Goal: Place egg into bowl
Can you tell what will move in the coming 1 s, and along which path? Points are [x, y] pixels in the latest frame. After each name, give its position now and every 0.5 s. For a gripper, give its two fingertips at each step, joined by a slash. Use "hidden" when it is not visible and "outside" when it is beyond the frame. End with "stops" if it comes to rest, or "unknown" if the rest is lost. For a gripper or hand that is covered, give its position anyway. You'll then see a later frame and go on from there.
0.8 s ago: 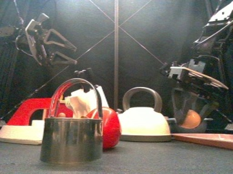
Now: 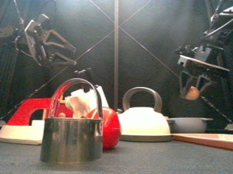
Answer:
brown egg: [192, 93] [193, 105] [194, 111]
right gripper: [183, 98]/[197, 97] [185, 110]/[198, 108] [187, 116]/[200, 114]

